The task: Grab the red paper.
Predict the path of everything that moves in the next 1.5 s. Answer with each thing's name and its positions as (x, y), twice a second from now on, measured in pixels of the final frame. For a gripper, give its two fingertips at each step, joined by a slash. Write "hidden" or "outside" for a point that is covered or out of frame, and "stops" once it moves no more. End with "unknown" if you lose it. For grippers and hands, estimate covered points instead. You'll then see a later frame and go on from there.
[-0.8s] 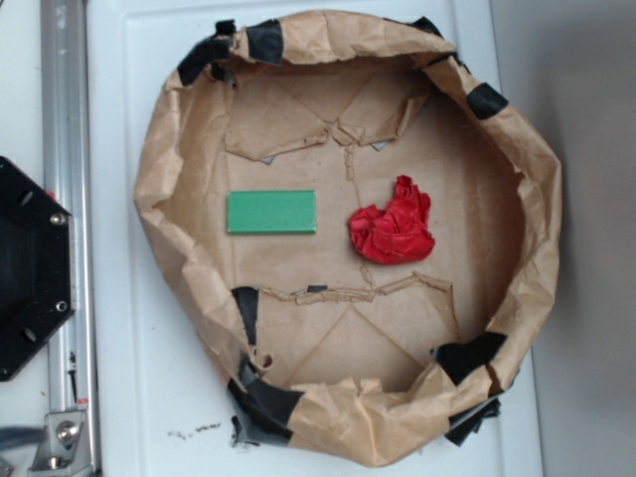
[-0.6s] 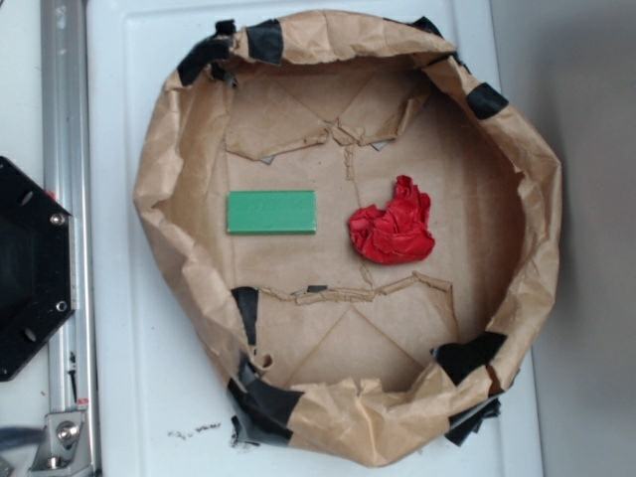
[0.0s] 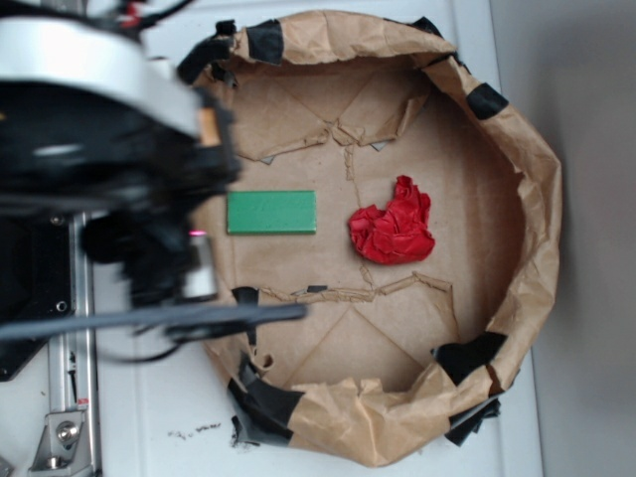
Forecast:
robot's right gripper: (186, 140)/(198, 262) (356, 173)/(363, 266) (413, 238)/(408, 323) (448, 221)/(445, 284)

